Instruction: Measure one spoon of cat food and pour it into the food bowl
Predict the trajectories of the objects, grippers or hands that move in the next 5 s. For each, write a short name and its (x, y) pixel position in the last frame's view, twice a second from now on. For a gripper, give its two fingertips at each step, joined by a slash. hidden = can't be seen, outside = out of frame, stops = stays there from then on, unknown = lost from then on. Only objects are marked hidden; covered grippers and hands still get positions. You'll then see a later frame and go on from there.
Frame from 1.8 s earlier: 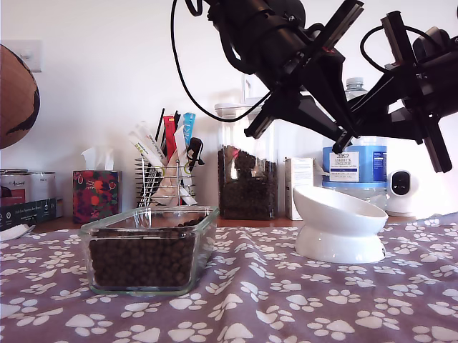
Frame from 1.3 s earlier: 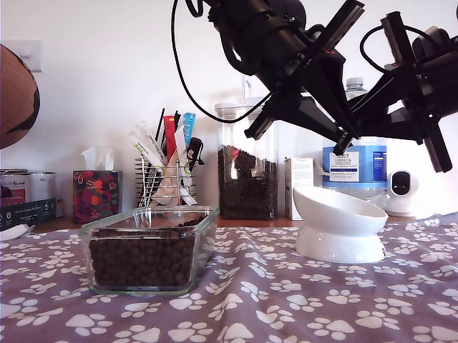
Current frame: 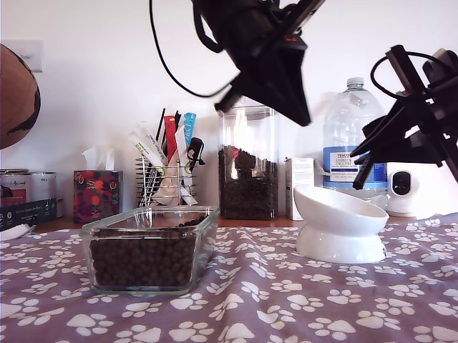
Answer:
black measuring scoop: (371, 152) (375, 149) (372, 157) (367, 181) (378, 183) (388, 165) (378, 160) (364, 143) (358, 103) (364, 39) (362, 14)
left gripper: (303, 126)/(310, 123) (277, 38)/(283, 36) (266, 4)/(271, 1) (266, 4)/(271, 1) outside outside outside outside outside outside (236, 61)/(241, 56)
right gripper: (351, 155)/(355, 163) (357, 157)/(363, 163) (357, 168)/(364, 172) (360, 197)/(368, 198) (374, 199)/(382, 197) (385, 179)/(393, 175) (373, 176)/(381, 171) (355, 160)/(364, 160) (346, 121)/(354, 124) (348, 55)/(356, 60) (342, 26)/(349, 31)

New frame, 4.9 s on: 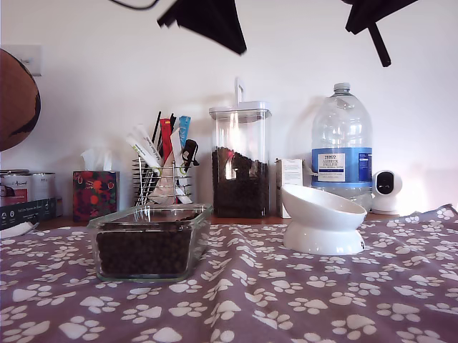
black measuring scoop: (367, 16) (341, 6) (339, 38) (313, 76) (258, 126) (198, 156) (174, 156) (165, 166) (165, 182) (141, 212) (135, 221)
left gripper: (240, 54)/(245, 50) (219, 86)/(225, 82) (231, 99)/(237, 95) (225, 131)/(230, 127) (166, 153)/(171, 148) (119, 127)/(125, 121) (100, 106)/(106, 100) (99, 109)/(104, 103) (99, 109)/(105, 104) (102, 109)/(109, 104) (98, 107)/(104, 101)
right gripper: (347, 29)/(354, 34) (320, 14)/(327, 19) (323, 54)/(331, 59) (296, 90)/(304, 96) (242, 139)/(250, 145) (177, 168)/(183, 174) (144, 170)/(146, 179) (141, 176)/(145, 182) (144, 193)/(152, 197) (150, 194)/(165, 203) (184, 148)/(194, 155)

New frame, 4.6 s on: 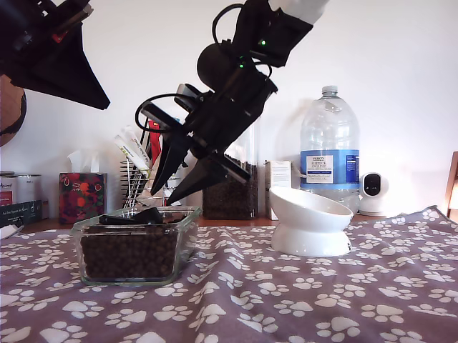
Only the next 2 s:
left gripper: (103, 109)/(110, 104) (96, 106)/(102, 100) (92, 105)/(97, 99) (90, 105)/(95, 99) (60, 104)/(65, 98)
right gripper: (152, 194)/(167, 204) (192, 136)/(201, 142) (232, 86)/(237, 90) (272, 44)/(276, 50) (359, 32)/(362, 38)

